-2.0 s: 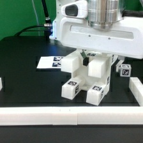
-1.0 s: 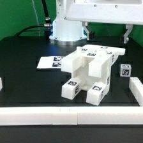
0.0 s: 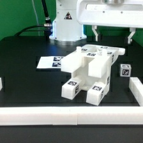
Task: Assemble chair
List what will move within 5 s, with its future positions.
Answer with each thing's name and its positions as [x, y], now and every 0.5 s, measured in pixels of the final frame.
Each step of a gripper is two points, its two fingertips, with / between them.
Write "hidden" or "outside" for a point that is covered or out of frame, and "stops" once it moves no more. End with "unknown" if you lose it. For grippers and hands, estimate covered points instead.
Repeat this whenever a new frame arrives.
white chair assembly: [90, 72] [90, 72] [89, 72] [85, 76] [80, 78] stops
white cube nut with tags: [126, 70] [126, 70] [126, 70] [126, 70] [126, 70] [126, 70] [126, 70] [126, 70] [126, 70] [127, 66] [125, 57]
gripper: [102, 41]/[126, 43] [111, 42]/[132, 44] [110, 50]/[131, 53] [104, 53]/[126, 55] [106, 55]/[129, 57] [113, 55]/[135, 57] [120, 59]/[142, 61] [119, 68]/[140, 70] [121, 69]/[136, 71] [122, 70]/[131, 70] [122, 50]/[131, 50]

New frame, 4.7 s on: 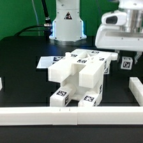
white cube nut with tags: [127, 63] [123, 52] [118, 43] [111, 43] [107, 43] [106, 45] [99, 47] [98, 50] [98, 54] stops
gripper: [123, 64]/[132, 65] [116, 44]/[126, 44] [115, 44]/[126, 44] [105, 43]/[117, 43] [99, 44]/[111, 43] [101, 45]/[113, 45] [90, 48]/[102, 47] [91, 51]/[104, 50] [90, 54]/[103, 54] stops

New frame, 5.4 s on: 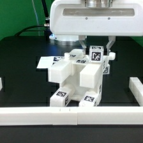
gripper: [90, 54]/[103, 54] [91, 54]/[103, 55] [93, 53]/[104, 56] [91, 52]/[107, 56] [85, 51]/[112, 55] [82, 53]/[111, 54] [82, 54]/[108, 53] [90, 54]/[101, 53] [89, 54]/[102, 54] [91, 53]/[103, 55] [95, 53]/[105, 56]

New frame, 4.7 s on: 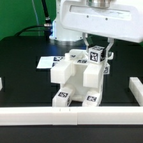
gripper: [93, 53]/[104, 55] [94, 52]/[107, 56] [86, 52]/[114, 55] [84, 54]/[113, 54] [85, 55]/[110, 53] [91, 55]/[102, 53] [90, 54]/[102, 54] [91, 54]/[103, 55] [92, 53]/[104, 56] [83, 53]/[112, 56] [84, 54]/[112, 54]

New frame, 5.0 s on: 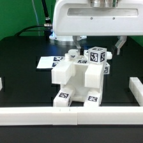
gripper: [84, 54]/[112, 54] [85, 56]/[109, 53] [90, 56]/[103, 54] [91, 55]/[103, 54] [91, 54]/[104, 55] [92, 53]/[104, 56] [84, 53]/[112, 56] [85, 55]/[113, 54] [87, 56]/[110, 53] [87, 57]/[106, 52] [92, 55]/[101, 54]

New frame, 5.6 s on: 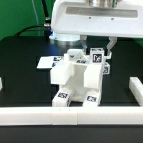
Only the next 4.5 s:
white chair assembly: [80, 79] [81, 79] [81, 79] [81, 79] [81, 79] [81, 79] [81, 79] [79, 78] [80, 78] [83, 77]
gripper: [90, 54]/[103, 55] [92, 53]/[104, 56] [86, 52]/[111, 57] [85, 54]/[113, 55] [87, 56]/[110, 53] [87, 57]/[103, 52] [90, 56]/[100, 53] [90, 55]/[100, 54] [89, 54]/[102, 55] [90, 54]/[103, 56]

